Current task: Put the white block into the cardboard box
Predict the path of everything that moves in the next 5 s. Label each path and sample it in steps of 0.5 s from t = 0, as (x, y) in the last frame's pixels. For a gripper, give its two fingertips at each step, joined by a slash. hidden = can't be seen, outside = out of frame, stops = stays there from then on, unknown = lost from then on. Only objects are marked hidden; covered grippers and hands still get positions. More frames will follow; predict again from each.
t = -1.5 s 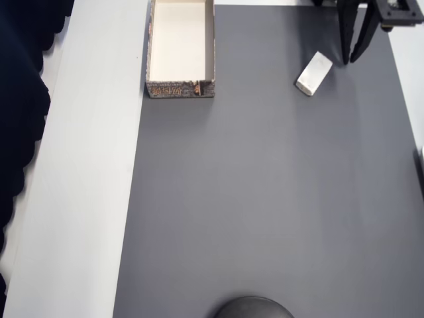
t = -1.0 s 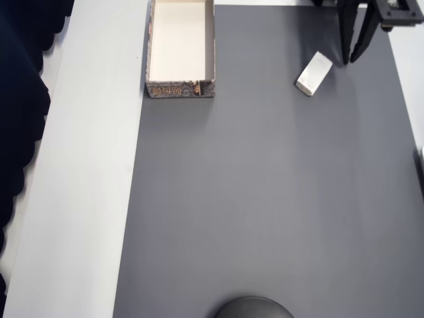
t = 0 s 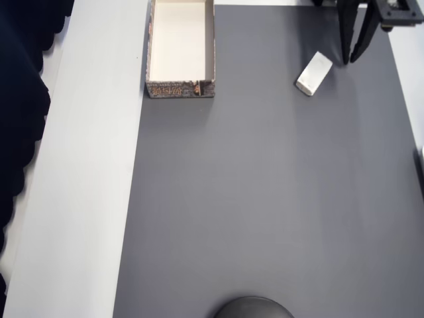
black robot gripper: (346, 64)/(352, 62) (346, 64)/(352, 62) (346, 64)/(352, 62) (349, 51)/(355, 50) (345, 40)/(352, 38) (335, 38)/(341, 37) (328, 39)/(335, 39) (319, 39)/(331, 45) (315, 46)/(329, 55) (314, 53)/(331, 61) (313, 54)/(335, 64)

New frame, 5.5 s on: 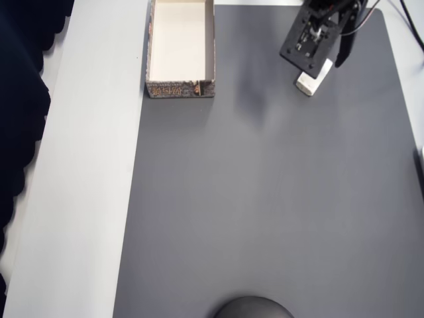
white block: (314, 74) (314, 74) (314, 74) (314, 74) (314, 74) (314, 74) hidden hidden (300, 36) (272, 34) (220, 20)
black robot gripper: (309, 53)/(337, 67) (307, 58)/(333, 72) (305, 62)/(329, 76) (305, 65)/(328, 79) (306, 68)/(329, 82) (306, 68)/(329, 80) (307, 67)/(328, 78) (308, 66)/(327, 75) (299, 45)/(318, 54) (266, 30)/(286, 39) (214, 13)/(233, 24)

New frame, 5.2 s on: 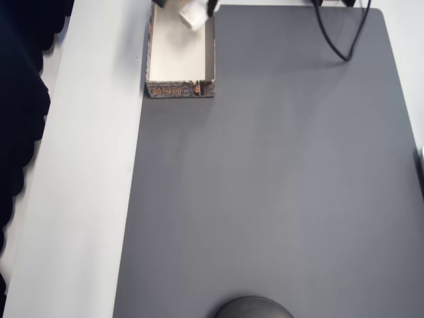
white block: (198, 11) (180, 16) (182, 13) (185, 20) (185, 34) (184, 39) (184, 41) (184, 45) stops
black robot gripper: (192, 3)/(210, 16) (175, 5)/(191, 21) (173, 13)/(194, 17) (175, 21)/(196, 21) (175, 33)/(196, 32) (174, 38)/(195, 38) (173, 39)/(195, 40) (170, 37)/(199, 39) outside outside outside

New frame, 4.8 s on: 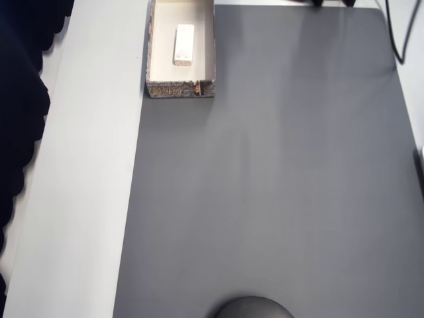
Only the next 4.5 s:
black robot gripper: outside (348, 21)/(356, 19) (362, 32)/(369, 30) (364, 50)/(370, 47) (359, 64)/(365, 62) (347, 64)/(353, 62) (344, 64)/(350, 62) stops

